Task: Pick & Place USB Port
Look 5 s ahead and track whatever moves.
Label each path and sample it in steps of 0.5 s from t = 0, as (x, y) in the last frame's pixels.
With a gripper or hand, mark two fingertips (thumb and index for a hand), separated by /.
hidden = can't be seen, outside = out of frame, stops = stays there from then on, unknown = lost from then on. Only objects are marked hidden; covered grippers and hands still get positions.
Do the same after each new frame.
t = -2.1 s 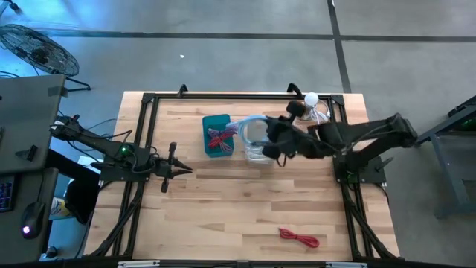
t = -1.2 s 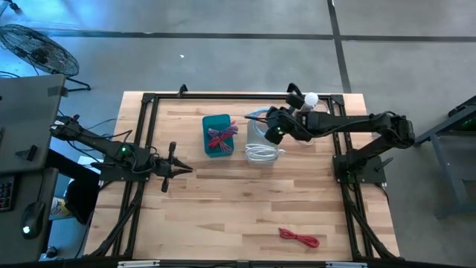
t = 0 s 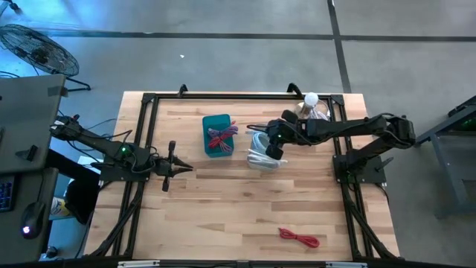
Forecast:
red bundled cable: (299, 237) (299, 237) (299, 237) (299, 237) (299, 237) (299, 237) (299, 237) (299, 237) (299, 237) (297, 234) (282, 221)
robot's right gripper: (269, 136)/(272, 131) (275, 131)/(279, 122) (294, 174)/(292, 164) (293, 205)/(293, 195) (295, 231)/(295, 221) (295, 239)/(296, 229) (298, 238)/(299, 228) (297, 242)/(298, 233) (297, 242)/(299, 232) (296, 233)/(296, 233) (280, 221)/(281, 221)

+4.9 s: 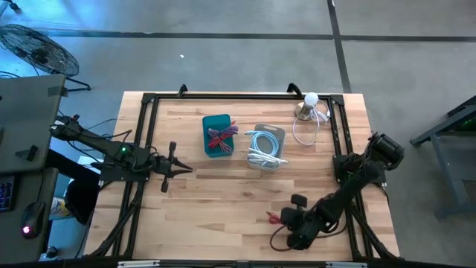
red bundled cable: (286, 223) (268, 214) (256, 202) (244, 190) (233, 179) (232, 178) (232, 177) (232, 178) (230, 177) (228, 175) (212, 155)
robot's left gripper: (193, 170)/(192, 171) (195, 168)/(194, 173) (196, 153)/(196, 170) (199, 155)/(199, 173) (206, 154)/(206, 172) (212, 157)/(212, 176) (229, 165)/(228, 184) (231, 167)/(230, 186) (230, 174)/(230, 176) (230, 173)/(230, 174) (218, 156)/(218, 157)
robot's right gripper: (285, 224)/(285, 223) (267, 213)/(267, 212) (254, 200)/(254, 200) (236, 183)/(236, 182) (232, 178)/(231, 177) (232, 177)/(231, 177) (231, 177)/(231, 176) (231, 177)/(231, 177) (231, 177)/(231, 177) (232, 180)/(231, 174) (237, 186)/(234, 173)

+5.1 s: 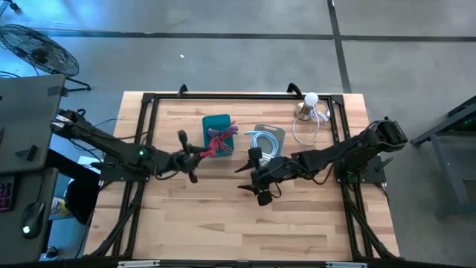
red bundled cable: (207, 150) (209, 139) (212, 137) (215, 139) (217, 139) (218, 139) (219, 139) stops
robot's left gripper: (213, 150)/(213, 151) (210, 132)/(210, 134) (212, 135)/(212, 136) (216, 136)/(217, 140) (216, 132)/(217, 143) (218, 128)/(218, 140) (218, 126)/(219, 138) (207, 119)/(208, 132) (181, 128)/(181, 141) (169, 132)/(170, 146) (182, 141)/(181, 154)

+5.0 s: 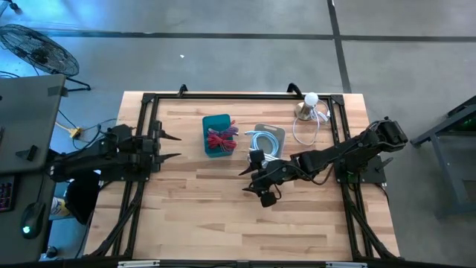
robot's left gripper: (182, 141)/(181, 154) (188, 146)/(187, 158) (189, 149)/(188, 161) (190, 149)/(188, 161) (189, 153)/(189, 153) stops
robot's right gripper: (243, 188)/(240, 175) (244, 190)/(241, 177) (244, 190)/(240, 178) (244, 190)/(240, 177) (247, 196)/(242, 183) (290, 176)/(286, 162) (307, 170)/(303, 157) (301, 171)/(298, 158) (296, 165)/(296, 152) (297, 157)/(297, 145) (296, 160)/(295, 148)

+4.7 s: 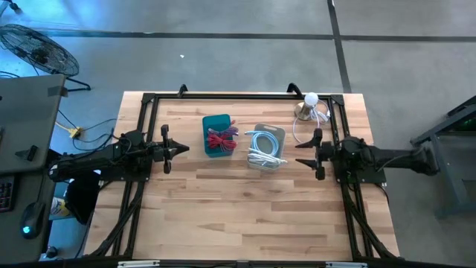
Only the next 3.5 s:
human hand: outside outside outside outside outside outside (1, 255)/(9, 243) (8, 241)/(18, 227)

